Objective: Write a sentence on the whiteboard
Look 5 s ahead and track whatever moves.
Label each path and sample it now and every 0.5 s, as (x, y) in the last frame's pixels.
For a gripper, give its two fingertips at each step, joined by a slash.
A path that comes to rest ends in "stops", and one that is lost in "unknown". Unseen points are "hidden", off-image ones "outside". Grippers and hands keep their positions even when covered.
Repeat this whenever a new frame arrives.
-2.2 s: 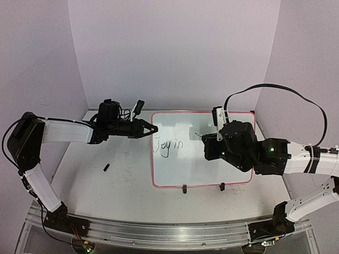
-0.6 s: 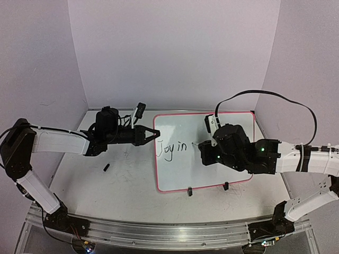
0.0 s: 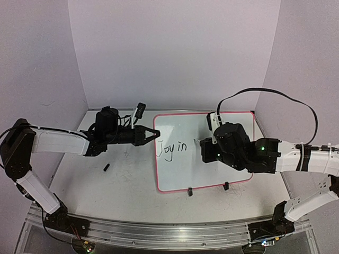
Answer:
whiteboard marker: (204, 143) (204, 144) (203, 145) (203, 150) (206, 152) (204, 150) (201, 149) (204, 148) (207, 144) stops
right gripper: (201, 141)/(200, 144) (200, 141)/(200, 144) (199, 142)/(199, 146) (198, 147)/(198, 150) (201, 149)/(201, 152) (199, 146)/(199, 150) (197, 146)/(197, 150) (200, 145)/(200, 149) (204, 140)/(203, 144) stops

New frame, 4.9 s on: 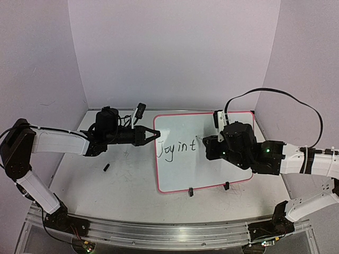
whiteboard marker: (207, 141) (208, 143) (208, 143) (208, 146) (208, 149) (207, 152) (207, 153) (207, 150) (209, 148) (212, 150) (215, 150)
right gripper: (203, 138)/(202, 141) (204, 140)/(203, 143) (204, 140)/(204, 144) (204, 143)/(204, 147) (204, 146)/(203, 150) (203, 149)/(203, 153) (203, 149)/(202, 153) (203, 146)/(203, 150) (204, 144)/(204, 148) (207, 147)/(206, 151) (211, 147)/(210, 150)

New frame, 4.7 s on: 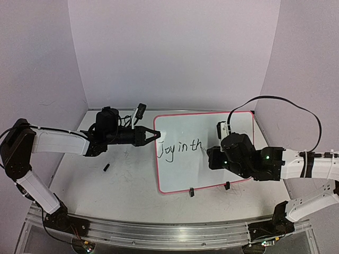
whiteboard marker: (212, 153) (216, 149) (213, 149) (213, 150) (217, 150) (216, 149) (215, 148) (215, 152) (225, 144) (229, 144) (228, 147)
right gripper: (207, 149)/(207, 153) (213, 146)/(212, 149) (209, 146)/(208, 149) (209, 147)/(209, 150) (212, 147)/(212, 151) (212, 146)/(212, 149) (211, 145)/(210, 149) (210, 149)/(209, 153) (222, 141)/(221, 145) (226, 140)/(225, 144) (225, 144)/(224, 147)

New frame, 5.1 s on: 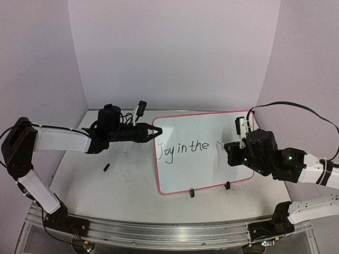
right gripper: (225, 144)/(224, 148) (222, 146)/(221, 150) (222, 144)/(221, 148) (222, 143)/(221, 146) (221, 141)/(221, 145) (221, 141)/(220, 145) (220, 143)/(220, 146) (221, 142)/(221, 146) (222, 145)/(222, 148) (222, 148)/(222, 152) (220, 150)/(219, 154)

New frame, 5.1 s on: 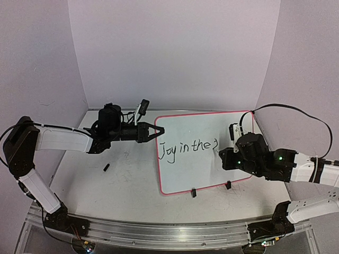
whiteboard marker: (224, 153) (229, 150) (230, 148) (229, 146) (229, 147) (230, 149) (230, 149) (230, 147) (229, 145) (235, 144) (233, 144)
right gripper: (219, 151)/(219, 155) (225, 147)/(225, 151) (226, 145)/(226, 148) (226, 143)/(225, 146) (225, 144)/(224, 147) (226, 146)/(225, 150) (227, 146)/(226, 149) (226, 144)/(225, 147) (226, 142)/(225, 145) (232, 141)/(231, 145) (229, 141)/(228, 144)

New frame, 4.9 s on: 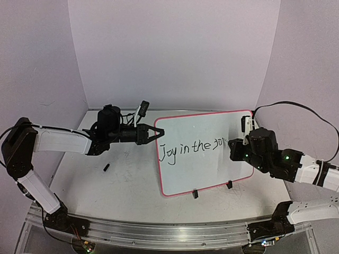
whiteboard marker: (233, 143) (233, 145) (233, 147) (234, 149) (234, 148) (234, 145) (234, 144) (235, 146) (238, 149) (243, 145) (242, 147)
right gripper: (229, 140)/(228, 144) (229, 142)/(228, 146) (229, 144)/(228, 148) (229, 147)/(229, 150) (230, 146)/(229, 149) (230, 142)/(229, 146) (231, 141)/(230, 145) (231, 143)/(230, 146) (234, 146)/(233, 150) (240, 141)/(239, 145) (238, 144)/(237, 148)

